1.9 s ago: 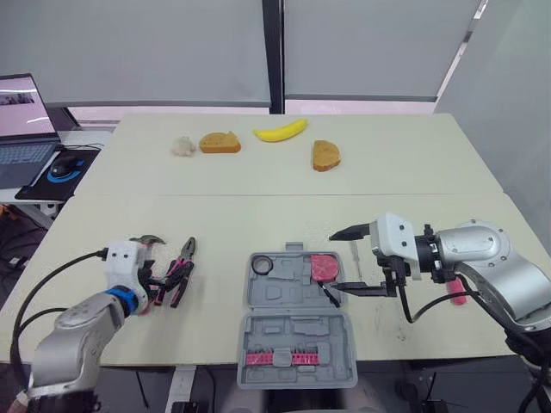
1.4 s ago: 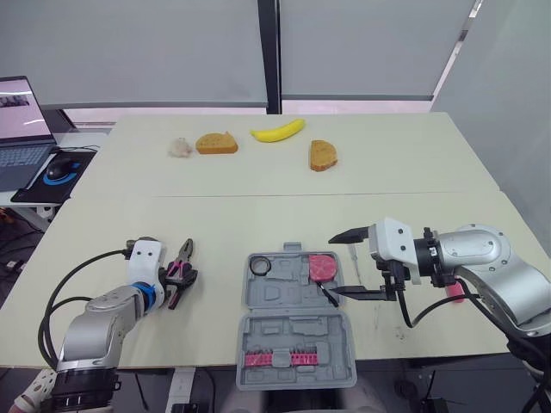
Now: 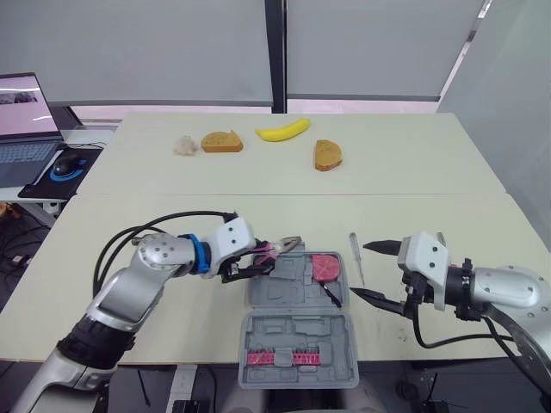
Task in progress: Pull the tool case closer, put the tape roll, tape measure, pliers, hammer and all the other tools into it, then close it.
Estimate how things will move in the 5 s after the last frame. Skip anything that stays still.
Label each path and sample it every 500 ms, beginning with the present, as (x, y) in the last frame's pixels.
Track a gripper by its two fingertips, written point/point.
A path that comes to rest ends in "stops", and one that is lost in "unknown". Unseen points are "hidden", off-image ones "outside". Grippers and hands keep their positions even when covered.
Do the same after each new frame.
pink and black pliers: (266, 250) (294, 276) (295, 282) (296, 281) (296, 278) (295, 277) (286, 285) (281, 292) stops
left gripper: (268, 244)/(274, 267) (294, 267)/(298, 286) (298, 272)/(302, 291) (291, 268)/(294, 292) (274, 259)/(273, 293) (248, 260)/(244, 304) (223, 275)/(218, 322) (222, 273)/(219, 319) (226, 272)/(222, 316) stops
right gripper: (362, 246)/(350, 288) (349, 260)/(338, 299) (321, 272)/(315, 299) (316, 277)/(313, 296) (317, 277)/(316, 289) (316, 278)/(315, 284) (306, 282)/(305, 288) (299, 287)/(298, 293) (293, 281)/(292, 289) (285, 279)/(285, 286) (283, 285)/(283, 290)

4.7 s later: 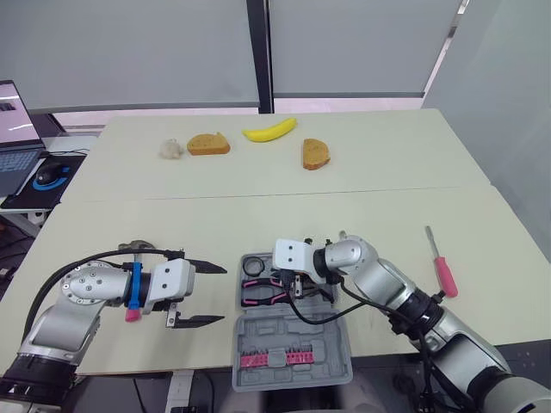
pink and black pliers: (281, 292) (281, 292) (281, 292) (281, 292) (281, 292) (281, 289) (280, 278) (279, 264) (279, 256) stops
grey tool case: (294, 319) (294, 319) (294, 319) (294, 319) (294, 319) (293, 316) (290, 303) (288, 288) (287, 279) stops
black tape roll: (257, 266) (257, 266) (257, 266) (257, 266) (257, 266) (255, 263) (255, 253) (256, 241) (257, 233) stops
pink tape measure: hidden hidden (319, 267) (319, 267) (319, 267) (317, 263) (316, 254) (315, 243) (315, 236) stops
left gripper: (228, 272)/(226, 317) (225, 275)/(223, 320) (214, 278)/(216, 318) (215, 308)/(218, 324) (234, 317)/(234, 321) (245, 307)/(245, 310) (247, 294)/(247, 297) (248, 279)/(248, 282) (248, 271)/(248, 273) stops
right gripper: (282, 281)/(282, 286) (283, 288)/(283, 292) (314, 275)/(313, 279) (348, 293)/(348, 296) (346, 307)/(345, 310) (334, 300)/(333, 303) (330, 290)/(329, 293) (327, 277)/(326, 280) (326, 270)/(325, 273) stops

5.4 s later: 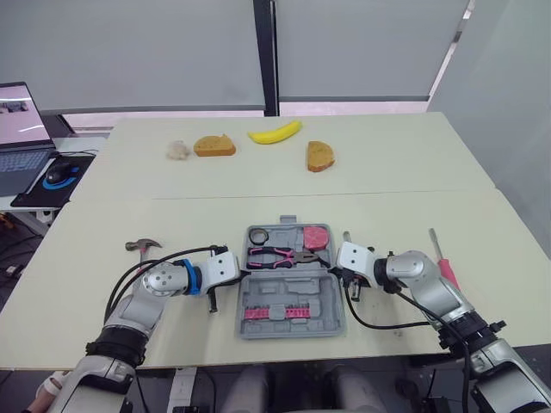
clear tester screwdriver: (350, 256) (350, 256) (350, 256) (350, 256) (350, 256) (350, 256) (350, 256) (350, 256) (353, 254) (348, 237) (302, 268)
left gripper: (251, 272)/(251, 274) (230, 274)/(230, 276) (123, 265)/(138, 275) (100, 290)/(128, 298) (120, 289)/(150, 306) (209, 257)/(223, 295) (243, 249)/(249, 293) (251, 248)/(256, 293) (251, 250)/(257, 295) (218, 261)/(226, 303) (208, 274)/(212, 318)
right gripper: (328, 269)/(327, 272) (350, 267)/(349, 269) (447, 260)/(445, 265) (470, 280)/(448, 294) (461, 277)/(428, 299) (397, 251)/(369, 273) (368, 250)/(343, 258) (356, 255)/(344, 257) (356, 252)/(350, 254) (350, 236)/(345, 239) (306, 267)/(304, 272)

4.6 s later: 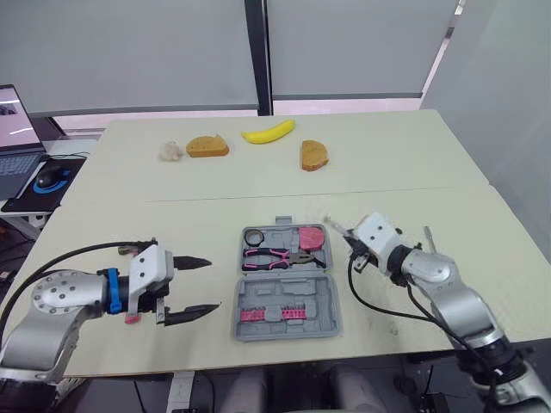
clear tester screwdriver: (347, 234) (290, 277) (278, 289) (277, 286) stops
left gripper: (212, 263)/(220, 305) (207, 277)/(210, 321) (214, 279)/(217, 324) (217, 277)/(220, 322) (219, 277)/(222, 323) (220, 277)/(222, 323) (219, 278)/(221, 324) (158, 294)/(176, 322) (83, 312)/(119, 318) (77, 318)/(116, 319) (82, 319)/(121, 315)
right gripper: (349, 232)/(344, 237) (295, 275)/(294, 281) (281, 287)/(280, 292) (279, 284)/(279, 289) (279, 281)/(278, 286) (280, 282)/(279, 287) (281, 284)/(281, 288) (352, 286)/(350, 290) (440, 287)/(436, 293) (483, 292)/(455, 307) (450, 251)/(425, 281)

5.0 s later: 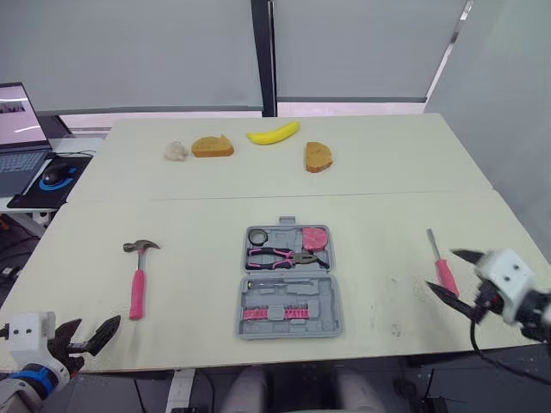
pink-handled hammer: (140, 276) (140, 276) (140, 276) (140, 276) (150, 282) (185, 283) (206, 285) (208, 284) (208, 283) (204, 278) (228, 280)
left gripper: (82, 319)/(121, 315) (81, 305)/(121, 299) (121, 259)/(156, 251) (136, 255)/(162, 251) (154, 261)/(160, 262) (191, 261)/(197, 263) (205, 267)/(222, 268) (202, 268)/(228, 266) (206, 265)/(227, 264) (218, 256)/(223, 260) (252, 265)/(254, 271)
right gripper: (450, 251)/(425, 281) (339, 229)/(338, 274) (327, 233)/(325, 280) (325, 231)/(324, 276) (329, 237)/(328, 283) (332, 238)/(330, 284) (334, 243)/(332, 288) (334, 242)/(332, 288) (335, 242)/(332, 288) (338, 245)/(336, 293) (350, 256)/(346, 308)

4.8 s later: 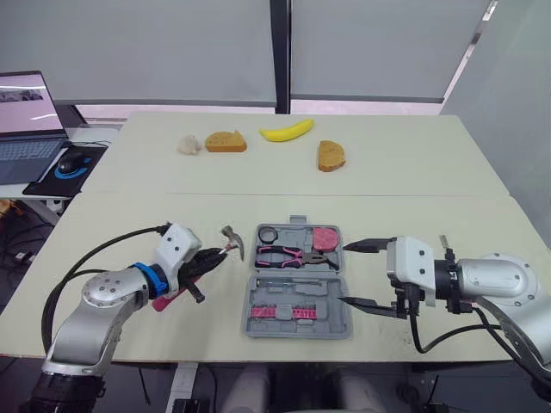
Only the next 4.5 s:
pink-handled hammer: (201, 271) (263, 291) (292, 298) stops
left gripper: (223, 250)/(226, 255) (288, 282)/(289, 289) (317, 293)/(318, 299) (314, 292)/(315, 298) (308, 286)/(309, 292) (302, 281)/(302, 285) (294, 283)/(294, 287) (288, 292)/(288, 296) (279, 279)/(279, 283) (224, 249)/(225, 252)
right gripper: (342, 248)/(338, 298) (361, 267)/(357, 319) (374, 277)/(371, 327) (374, 279)/(370, 329) (373, 278)/(369, 328) (372, 277)/(369, 326) (373, 275)/(369, 325) (374, 275)/(370, 324) (376, 264)/(369, 312) (412, 217)/(390, 256)

